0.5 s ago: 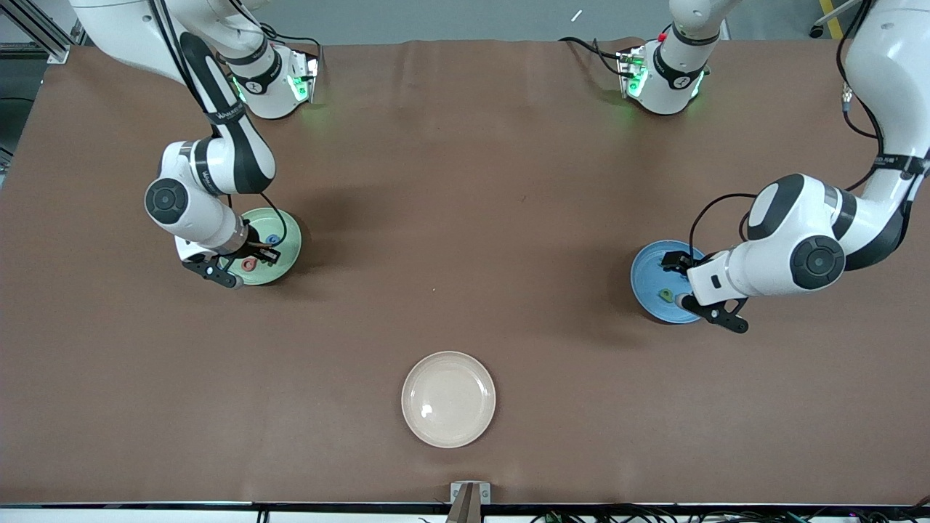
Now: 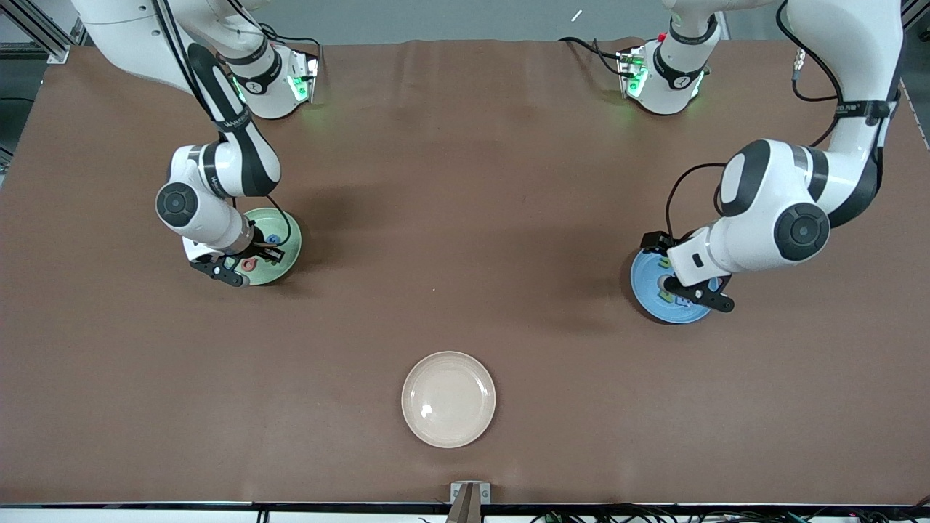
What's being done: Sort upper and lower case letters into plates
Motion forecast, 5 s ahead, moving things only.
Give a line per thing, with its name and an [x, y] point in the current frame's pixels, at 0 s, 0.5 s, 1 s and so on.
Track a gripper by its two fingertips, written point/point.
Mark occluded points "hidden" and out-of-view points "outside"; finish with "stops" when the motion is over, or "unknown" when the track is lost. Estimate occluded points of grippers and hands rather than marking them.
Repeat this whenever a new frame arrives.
robot's left gripper: [646, 250]/[686, 265] [665, 247]/[709, 258] [723, 221]/[776, 229] [767, 212]/[828, 216] [784, 216]/[845, 219] [783, 211]/[843, 214] [784, 211]/[843, 214] [785, 211]/[844, 213] [787, 204]/[848, 207] [794, 202]/[856, 206] [796, 202]/[858, 205]
robot's right gripper: [267, 254]/[278, 259] [266, 253]/[283, 260] [254, 245]/[287, 256] [196, 243]/[236, 250] [111, 260]/[161, 260] [65, 255]/[120, 255] [64, 242]/[118, 243] [56, 242]/[112, 243] [54, 244]/[111, 244] [59, 236]/[115, 236] [57, 208]/[113, 208]

